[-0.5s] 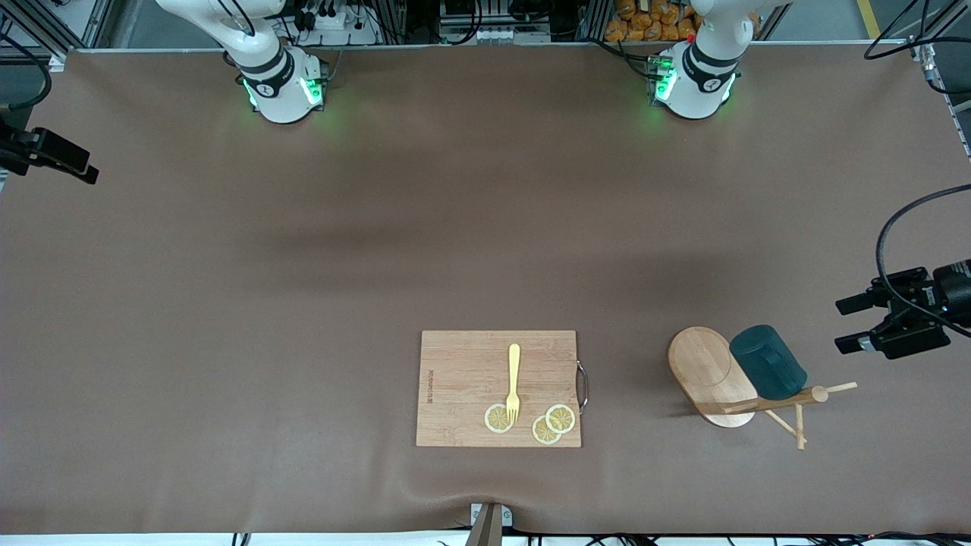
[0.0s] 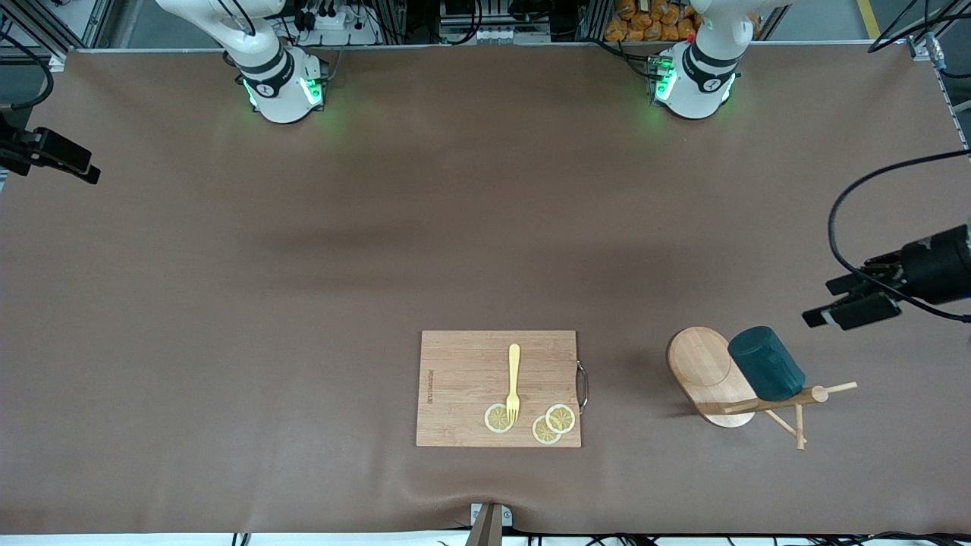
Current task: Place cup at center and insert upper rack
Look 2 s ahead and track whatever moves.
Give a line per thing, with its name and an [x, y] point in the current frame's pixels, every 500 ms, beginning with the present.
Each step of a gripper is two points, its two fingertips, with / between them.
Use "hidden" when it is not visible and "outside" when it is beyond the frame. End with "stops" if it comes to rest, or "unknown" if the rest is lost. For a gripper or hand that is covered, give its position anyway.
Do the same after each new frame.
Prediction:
robot's left gripper: [808, 320]/[829, 290] [808, 269]/[849, 245] [841, 226]/[904, 213] [838, 195]/[905, 185] [830, 182]/[895, 174]

